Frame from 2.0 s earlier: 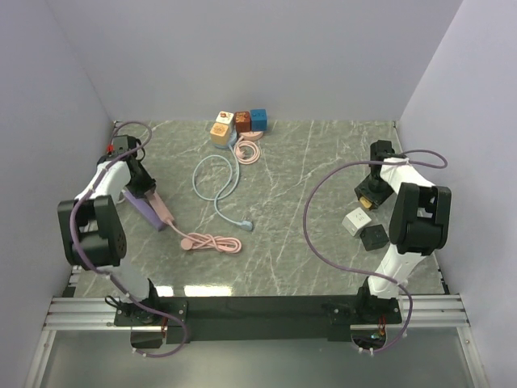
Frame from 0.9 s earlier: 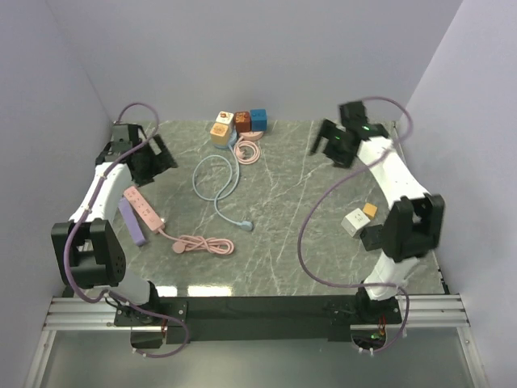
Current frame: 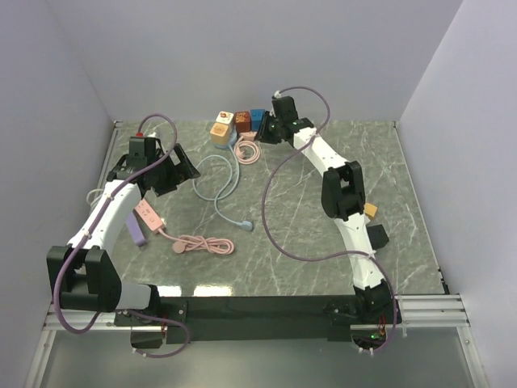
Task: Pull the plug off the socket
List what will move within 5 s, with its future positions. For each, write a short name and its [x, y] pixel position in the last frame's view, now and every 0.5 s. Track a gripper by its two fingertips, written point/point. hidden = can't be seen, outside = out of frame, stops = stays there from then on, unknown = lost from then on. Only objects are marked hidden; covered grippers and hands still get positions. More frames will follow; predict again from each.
round pink socket: [251, 132] [251, 132] [253, 135] [266, 172] [275, 211] [274, 213] [269, 209] [265, 203] stops
blue cube plug: [258, 120] [258, 120] [259, 122] [272, 157] [281, 196] [279, 198] [273, 192] [264, 187] stops
red-brown cube plug: [242, 121] [242, 121] [244, 127] [258, 167] [266, 206] [265, 208] [261, 205] [265, 205] stops
robot's left gripper: [177, 187]/[199, 174] [178, 189]/[199, 176] [180, 190]/[200, 177] [185, 195]/[205, 182] [194, 200]/[214, 189] [227, 188]/[228, 188] [250, 196]/[250, 196] [255, 208]/[255, 208] [229, 186]/[240, 181] [216, 191]/[232, 184] [217, 196]/[233, 189]
robot's right gripper: [254, 140]/[259, 141] [248, 149]/[248, 149] [256, 165]/[256, 165] [274, 215]/[274, 215] [282, 235]/[296, 237] [292, 212]/[292, 212] [284, 202]/[284, 202] [277, 166]/[281, 167] [259, 180]/[278, 180] [252, 185]/[277, 185] [254, 192]/[271, 191]

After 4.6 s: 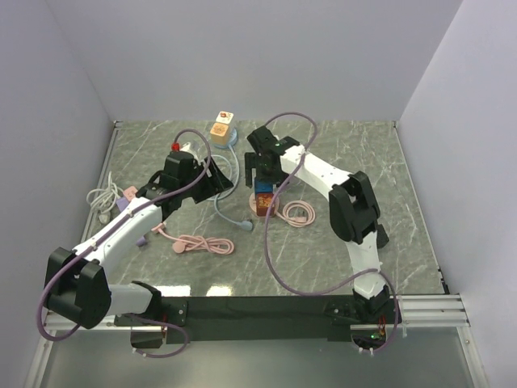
round pink socket: [264, 202] [261, 200] [255, 189] [252, 189] [250, 193] [251, 198] [254, 203] [250, 201] [250, 196] stops
blue cube plug: [263, 186] [264, 185] [264, 174] [261, 175] [260, 179] [262, 183] [281, 183] [331, 177] [363, 196] [356, 193] [344, 189]
red-brown cube plug: [265, 205] [265, 202] [266, 192] [263, 192] [262, 196] [263, 202] [265, 206] [259, 206] [262, 201] stops
robot's left gripper: [216, 192]/[232, 184] [219, 197]/[234, 190] [229, 209]/[245, 202] [229, 195]/[247, 188] [236, 192]/[247, 188] [242, 193]/[246, 192] [240, 200]/[246, 198] [238, 199]/[244, 197] [241, 194]/[246, 191] stops
robot's right gripper: [252, 187]/[276, 186] [254, 192]/[271, 192] [250, 171]/[266, 175] [248, 173]/[263, 177] [246, 176]/[261, 180] [250, 181]/[264, 185] [260, 178]/[273, 183] [323, 172]/[339, 180] [360, 193]/[375, 202] [357, 178]/[378, 193] [270, 188]/[291, 193]

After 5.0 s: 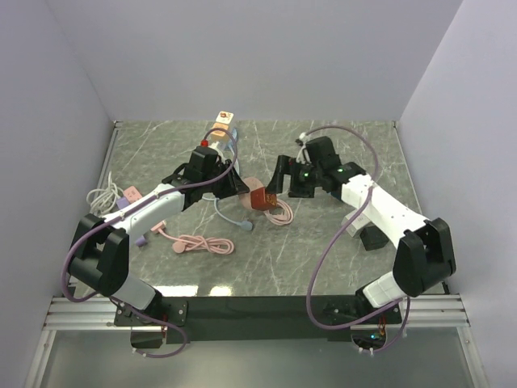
round pink socket: [250, 192] [251, 192] [251, 191] [251, 189] [250, 190] [218, 158] [170, 172] [146, 184] [142, 197] [151, 186] [151, 186]
red-brown cube plug: [263, 199] [263, 199] [264, 196] [290, 183] [318, 170] [367, 173] [367, 189] [365, 198] [363, 200] stops
robot's left gripper: [242, 191]/[248, 189] [242, 191]/[248, 188] [241, 189]/[246, 187] [243, 187]/[249, 185] [237, 192]/[242, 190] [196, 147]/[201, 144] [143, 167]/[148, 162] [126, 191]/[131, 186] [123, 199]/[140, 179] [172, 171]/[192, 159] [215, 175]/[236, 166]
robot's right gripper: [267, 190]/[288, 194] [251, 201]/[270, 202] [257, 197]/[270, 199] [259, 195]/[273, 197] [289, 170]/[303, 174] [364, 170]/[378, 182] [364, 190]/[377, 201] [361, 196]/[374, 207] [363, 184]/[381, 202] [342, 152]/[364, 166] [306, 170]/[329, 179]

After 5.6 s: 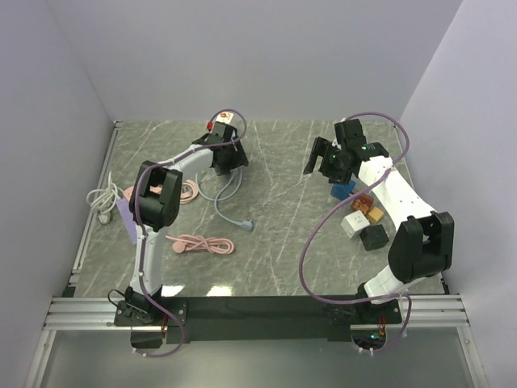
round light blue socket: hidden hidden [238, 154] [256, 184] [255, 184] [254, 183] [255, 184] [253, 191] [246, 194] [245, 198] [244, 200]
white cube plug with picture: [225, 120] [225, 120] [237, 137] [257, 167] [256, 167] [256, 167] [256, 168] [259, 177] [256, 180] [253, 182] [252, 185]
light orange cube plug: hidden [220, 133] [232, 150] [253, 181] [252, 182] [252, 183] [253, 183] [256, 194] [256, 199] [254, 200] [253, 204]
robot's left gripper: [230, 172]/[247, 165] [248, 171]/[251, 170] [254, 195]/[254, 195] [263, 226]/[278, 225] [224, 179]/[247, 172] [188, 185]/[210, 172] [185, 193]/[207, 180] [194, 196]/[216, 185] [214, 198]/[232, 191] [231, 197]/[239, 196] [232, 199]/[239, 198]
robot's right gripper: [305, 172]/[328, 181] [304, 173]/[325, 181] [302, 171]/[323, 179] [299, 163]/[321, 172] [277, 155]/[300, 163] [247, 161]/[270, 168] [250, 169]/[266, 174] [250, 180]/[266, 184] [244, 180]/[258, 184] [244, 182]/[258, 185] [244, 188]/[257, 192]

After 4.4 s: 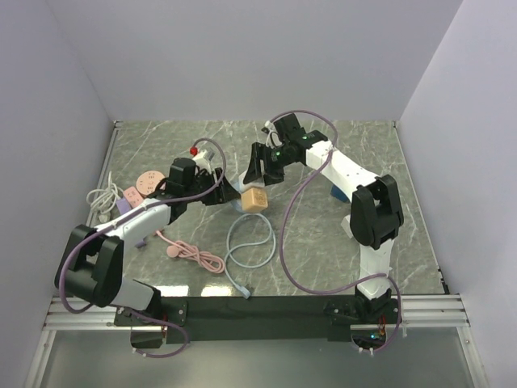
round light blue socket: [245, 197] [244, 200] [242, 200] [247, 196] [250, 201] [258, 194] [260, 196] [256, 196] [248, 204] [247, 199] [247, 196]
white cube plug with picture: [254, 181] [252, 185] [250, 185] [257, 182] [261, 190] [273, 183] [275, 185] [284, 174] [309, 167] [348, 174] [369, 181]
light orange cube plug: [254, 200] [253, 204] [251, 203] [256, 202] [259, 209] [267, 204] [269, 206] [265, 205] [257, 209] [257, 205] [257, 203]
robot's left gripper: [229, 197]/[240, 195] [232, 198]/[238, 197] [231, 198]/[237, 197] [237, 193]/[242, 192] [238, 201]/[243, 200] [247, 192]/[252, 192] [250, 189]/[255, 189] [245, 199]/[250, 197] [238, 203]/[244, 201] [238, 192]/[244, 190] [237, 194]/[243, 192]
robot's right gripper: [244, 182]/[257, 185] [244, 187]/[258, 191] [242, 186]/[255, 190] [252, 180]/[265, 184] [254, 189]/[268, 194] [267, 184]/[279, 190] [272, 179]/[284, 185] [268, 190]/[281, 197] [319, 155]/[333, 164] [368, 171]/[382, 182] [363, 178]/[376, 189]

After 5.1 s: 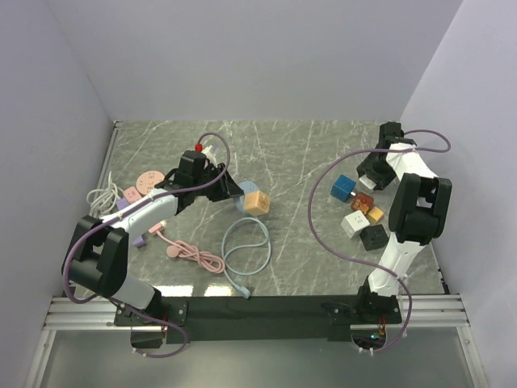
round light blue socket: [247, 196] [247, 196] [246, 194] [245, 192] [244, 192] [242, 193] [242, 195] [247, 192] [237, 182] [217, 170] [158, 170]
light orange cube plug: [257, 203] [256, 203] [257, 200] [256, 198] [254, 198] [254, 198] [254, 200] [259, 196] [297, 183] [354, 166] [372, 170]
robot's left gripper: [237, 194]/[243, 192] [236, 195]/[242, 193] [236, 192]/[242, 189] [235, 189]/[241, 186] [233, 190]/[239, 187] [232, 191]/[246, 184] [237, 191]/[242, 189] [241, 184]/[247, 181] [232, 200]/[238, 197] [214, 176]/[220, 173] [144, 161]/[150, 155]
robot's right gripper: [362, 178]/[376, 189] [352, 150]/[372, 166] [270, 185]/[290, 192] [250, 191]/[270, 197] [245, 196]/[259, 201] [245, 197]/[258, 201] [245, 199]/[258, 202] [255, 189]/[268, 193] [252, 193]/[265, 197] [345, 158]/[359, 168] [368, 165]/[381, 176]

